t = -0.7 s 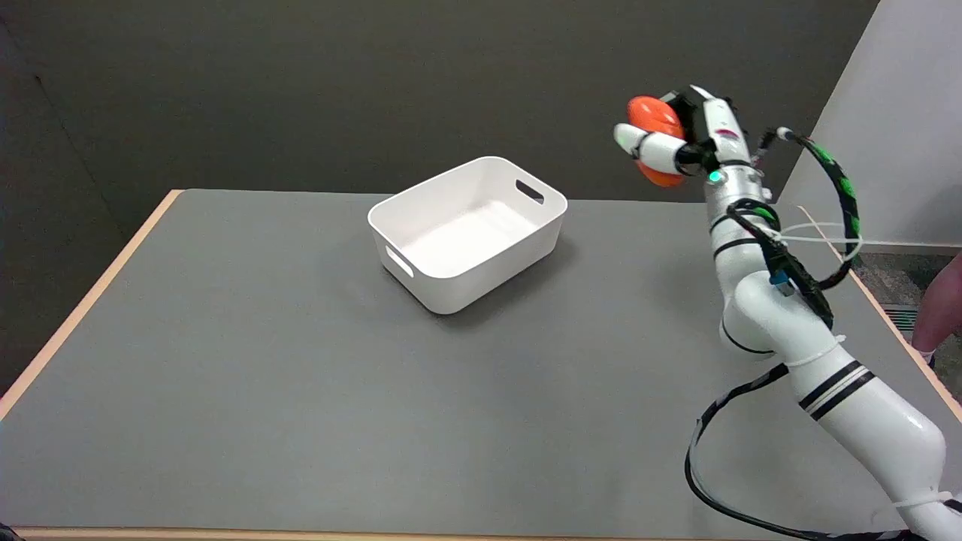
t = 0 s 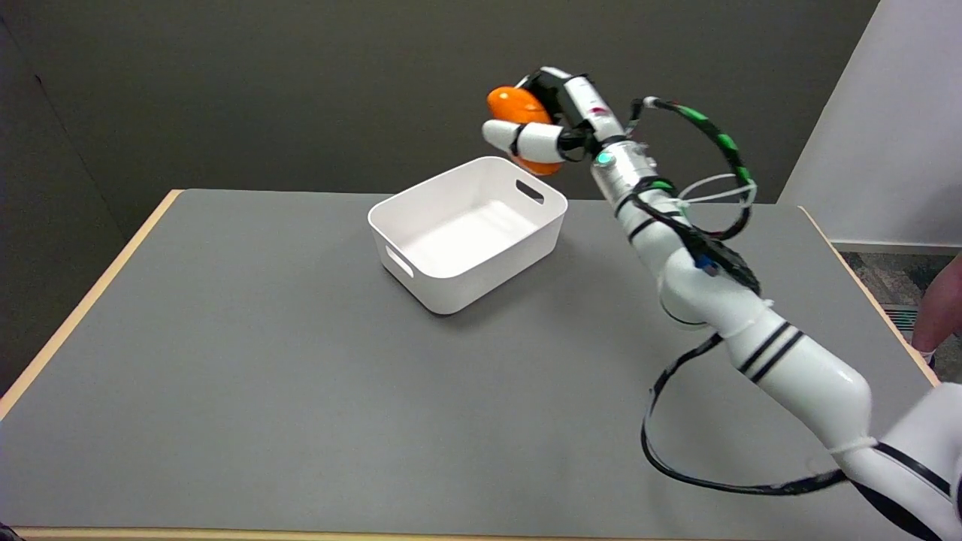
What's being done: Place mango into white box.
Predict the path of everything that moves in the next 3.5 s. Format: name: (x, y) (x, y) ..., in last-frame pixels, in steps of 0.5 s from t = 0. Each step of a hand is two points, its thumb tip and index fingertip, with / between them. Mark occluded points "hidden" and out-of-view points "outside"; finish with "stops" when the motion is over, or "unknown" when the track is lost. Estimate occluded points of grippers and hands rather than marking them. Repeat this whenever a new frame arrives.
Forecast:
orange mango: (525, 128) (490, 166) (458, 204) (439, 232) (432, 247) (433, 249) stops
white five-fingered robot hand: (487, 129)/(519, 87) (455, 168)/(483, 131) (427, 203)/(447, 166) (415, 213)/(425, 167) (425, 208)/(440, 157) (507, 190)/(526, 139) (590, 171)/(612, 120) (655, 156)/(681, 105)

